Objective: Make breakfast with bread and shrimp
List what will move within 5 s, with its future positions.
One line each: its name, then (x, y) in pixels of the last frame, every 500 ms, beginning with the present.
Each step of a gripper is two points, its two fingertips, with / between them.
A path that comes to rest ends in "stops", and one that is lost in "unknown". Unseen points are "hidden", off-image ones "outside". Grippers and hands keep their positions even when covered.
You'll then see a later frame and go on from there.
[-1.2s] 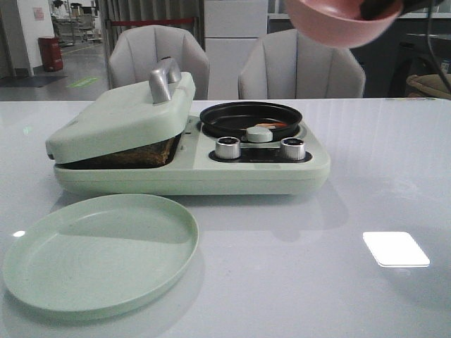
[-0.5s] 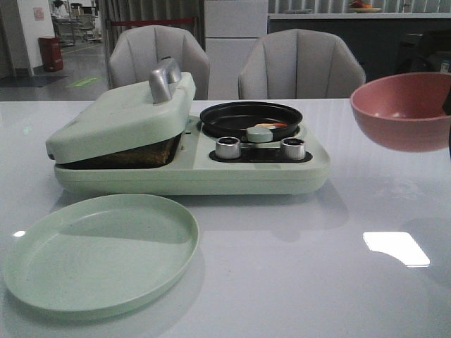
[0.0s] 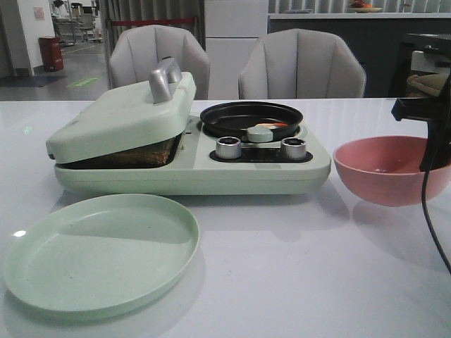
pink bowl: (393, 170) (397, 183) stops
robot's right gripper: (426, 172)/(442, 174) (418, 166)/outside outside outside outside outside outside stops

